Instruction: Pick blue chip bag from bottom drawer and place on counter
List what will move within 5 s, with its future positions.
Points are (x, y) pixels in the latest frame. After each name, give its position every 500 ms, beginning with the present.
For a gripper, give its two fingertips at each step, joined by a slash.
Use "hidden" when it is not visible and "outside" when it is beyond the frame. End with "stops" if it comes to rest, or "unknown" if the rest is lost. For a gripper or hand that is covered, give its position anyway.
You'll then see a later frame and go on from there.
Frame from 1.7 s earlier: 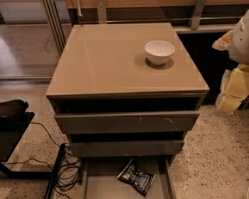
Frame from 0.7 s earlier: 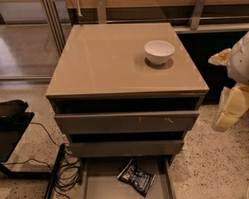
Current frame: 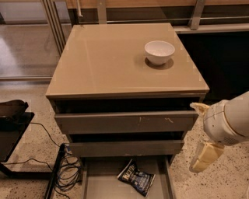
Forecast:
robot gripper: (191, 105)/(194, 170) (190, 107)/(192, 171) (184, 118)/(183, 177) (177, 130)/(172, 183) (170, 138)/(163, 185) (167, 139)/(160, 185) (164, 141)/(157, 185) (162, 145)/(154, 187) (160, 153)/(154, 194) (157, 154)/(151, 193) (155, 155)/(149, 194)

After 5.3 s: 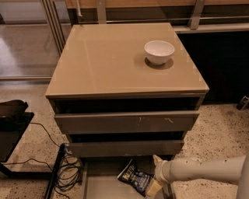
robot gripper: (154, 155)/(148, 194) (152, 157)/(145, 194) (153, 162)/(145, 196) (152, 165)/(144, 197) (148, 166)/(140, 197) (145, 167)/(136, 196) (143, 168)/(133, 196) (140, 172)/(133, 191) (137, 175)/(133, 186) (136, 178)/(133, 185) (136, 177)/(133, 184)

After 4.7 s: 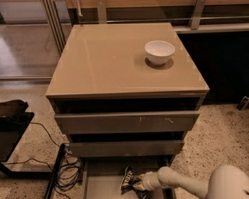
blue chip bag: (135, 183) (136, 181) (136, 179) (137, 174) (135, 162) (135, 159) (134, 157) (128, 157) (118, 148) (113, 131) (120, 110)
robot gripper: (136, 178)/(133, 185) (136, 176)/(133, 184) (136, 173)/(134, 182) (136, 168)/(134, 177) (135, 156)/(133, 166) (135, 154)/(133, 164) (132, 152)/(132, 163) (125, 150)/(126, 162) (114, 140)/(116, 152) (110, 122)/(113, 135) (118, 101)/(119, 117)

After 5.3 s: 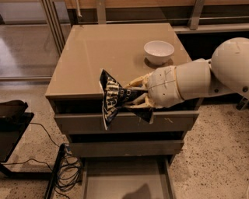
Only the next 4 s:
blue chip bag: (126, 98) (122, 92) (121, 72) (123, 58) (123, 51) (122, 53) (119, 57) stops
robot gripper: (124, 88)/(123, 105) (121, 83)/(120, 100) (120, 63)/(118, 80) (124, 51)/(120, 66) (125, 45)/(120, 58) (125, 48)/(120, 60) (123, 52)/(117, 63) stops

